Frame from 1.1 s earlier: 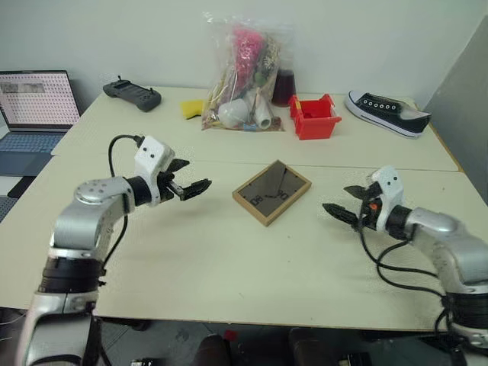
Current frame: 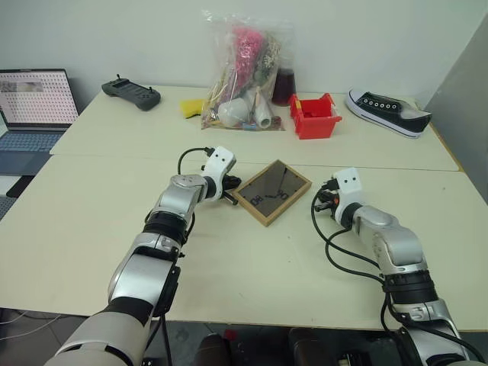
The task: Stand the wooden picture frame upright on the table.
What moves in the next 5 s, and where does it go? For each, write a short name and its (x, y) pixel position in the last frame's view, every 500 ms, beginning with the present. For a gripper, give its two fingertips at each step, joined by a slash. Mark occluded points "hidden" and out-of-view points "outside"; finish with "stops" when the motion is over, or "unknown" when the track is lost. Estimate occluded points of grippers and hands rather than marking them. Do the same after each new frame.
wooden picture frame: (272, 192) (272, 195) (261, 208) (254, 214) (252, 214) (247, 212) (244, 211) (253, 191) (253, 176) (252, 176) (258, 178)
left gripper: (241, 181)/(235, 178) (247, 195)/(242, 192) (237, 217)/(231, 214) (222, 232)/(215, 231) (225, 234)/(217, 236) (239, 229)/(230, 235) (251, 227)/(242, 233) (257, 214)/(249, 219) (257, 202)/(249, 209) stops
right gripper: (315, 197)/(320, 191) (300, 197)/(304, 192) (287, 208)/(291, 204) (287, 212)/(292, 209) (286, 213)/(290, 210) (277, 218)/(281, 215) (270, 221)/(275, 218) (282, 193)/(288, 187) (264, 170)/(278, 158) (263, 180)/(278, 162) (283, 187)/(294, 163)

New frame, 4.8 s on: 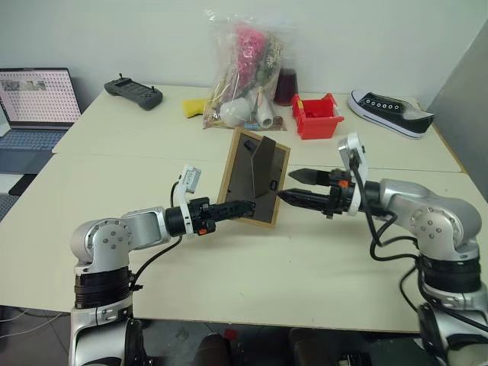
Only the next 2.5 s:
wooden picture frame: (253, 177) (266, 179) (268, 188) (269, 192) (262, 179) (253, 181)
left gripper: (255, 205)/(249, 211) (262, 204)/(254, 211) (267, 211)/(257, 217) (260, 210)/(248, 214) (225, 208)/(201, 200) (219, 217)/(191, 201)
right gripper: (278, 194)/(288, 174) (292, 176)/(303, 146) (293, 177)/(291, 151) (286, 181)/(285, 170) (266, 192)/(271, 182) (255, 209)/(262, 201)

